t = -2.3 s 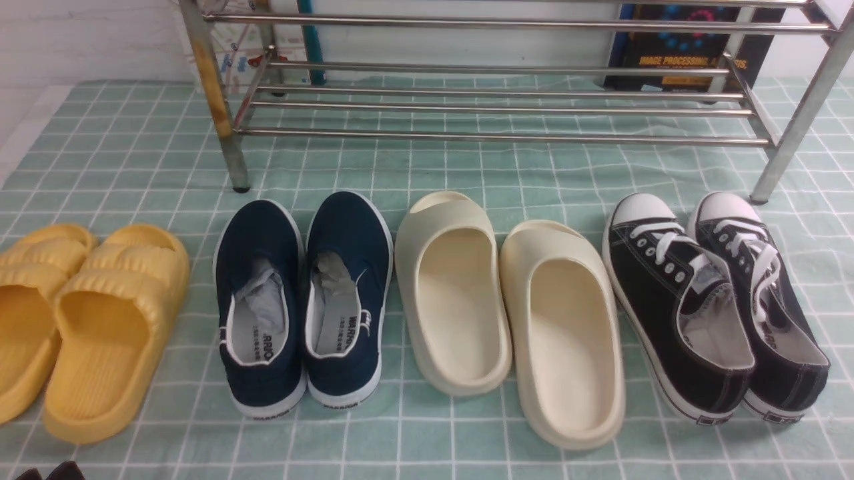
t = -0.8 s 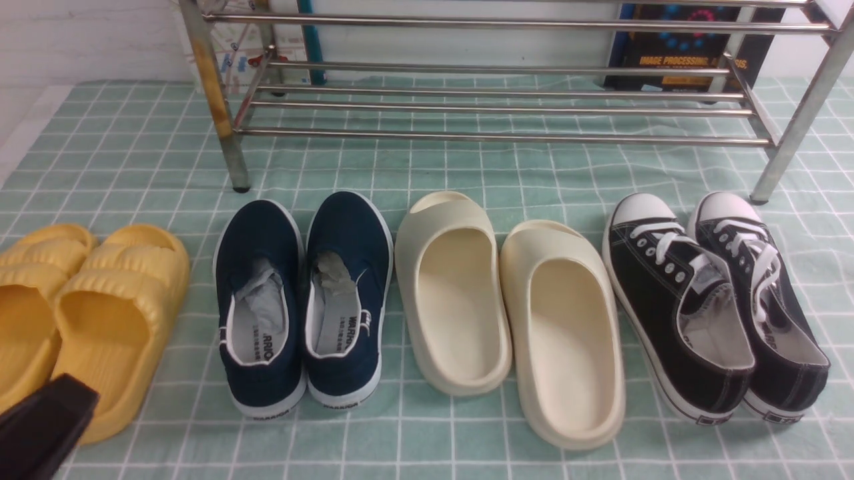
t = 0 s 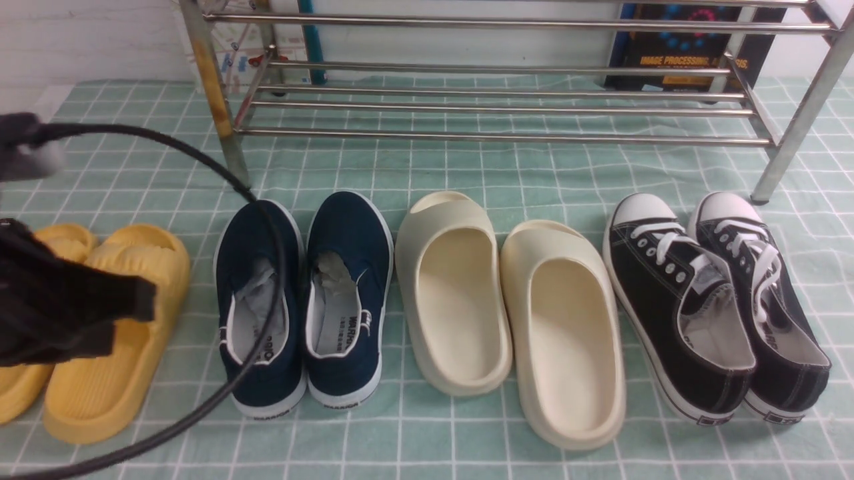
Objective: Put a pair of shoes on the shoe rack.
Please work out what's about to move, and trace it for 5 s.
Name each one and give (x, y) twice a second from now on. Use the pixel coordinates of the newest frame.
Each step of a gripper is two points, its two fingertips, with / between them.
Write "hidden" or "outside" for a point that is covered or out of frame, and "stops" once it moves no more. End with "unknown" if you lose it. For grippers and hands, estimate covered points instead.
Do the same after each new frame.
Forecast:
navy slip-on shoe: (262, 308) (262, 308) (262, 308) (295, 196) (305, 139) (312, 104) (320, 94) (322, 100) (320, 100) (324, 97) (326, 94)
robot's left gripper: (106, 331)/(106, 331) (209, 340)/(253, 334) (248, 371)/(269, 367) (237, 269)/(240, 268) (288, 193)/(291, 193) (281, 135)/(283, 134) (300, 117)/(302, 116) (292, 116)/(315, 109) (246, 62)/(265, 59) (305, 168)/(305, 168) (307, 148)/(307, 148)

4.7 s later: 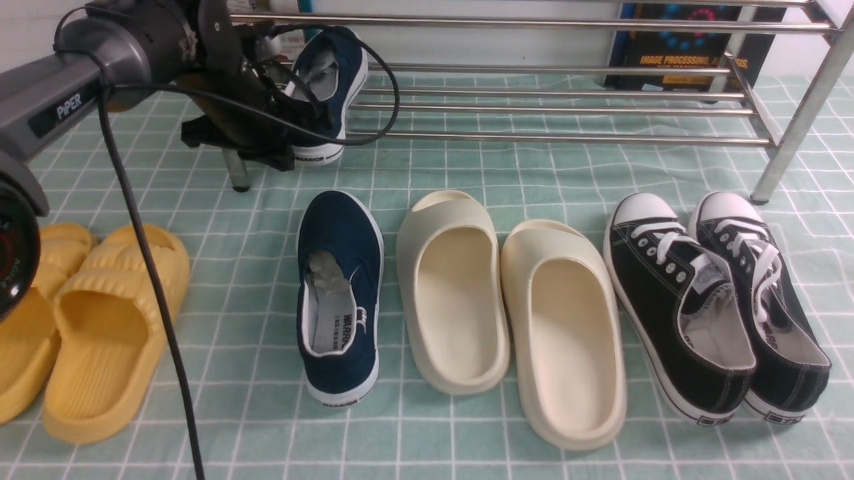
navy slip-on shoe: (339, 296) (339, 296) (339, 296) (339, 296) (339, 296) (337, 288) (349, 239) (373, 173) (381, 144) (390, 116) (392, 101)
robot's left gripper: (308, 155)/(308, 155) (295, 144)/(302, 143) (246, 45)/(286, 37) (228, 248)/(256, 248) (272, 315)/(316, 313) (318, 340)/(336, 337) (318, 233)/(319, 233) (381, 182)/(382, 181) (392, 134)/(393, 133) (391, 112)/(399, 108) (367, 79)/(389, 72)

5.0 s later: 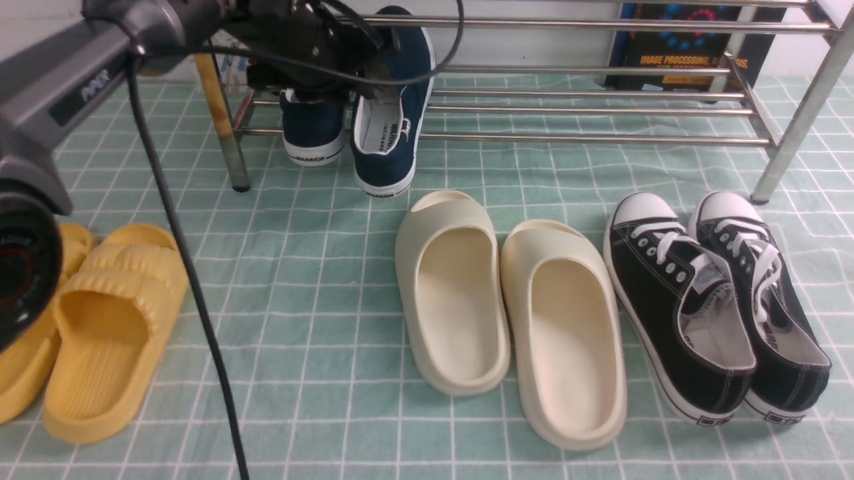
robot's left gripper: (371, 92)/(393, 84) (328, 65)/(328, 64) (422, 204)/(422, 204) (414, 140)/(414, 140) (409, 140)/(409, 140) outside outside/(1, 81) outside (7, 412)/(7, 412) (5, 434)/(5, 434) (32, 452)/(32, 452)

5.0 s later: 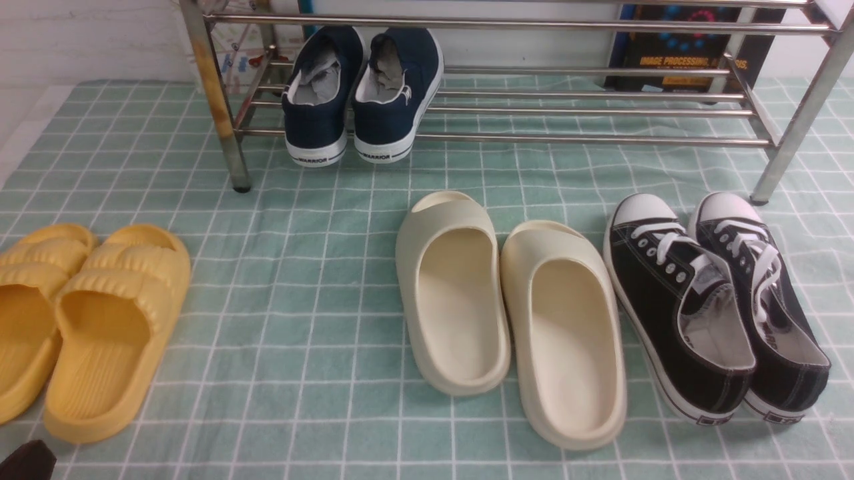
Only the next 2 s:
robot's left gripper: (33, 454)/(33, 454) outside stops

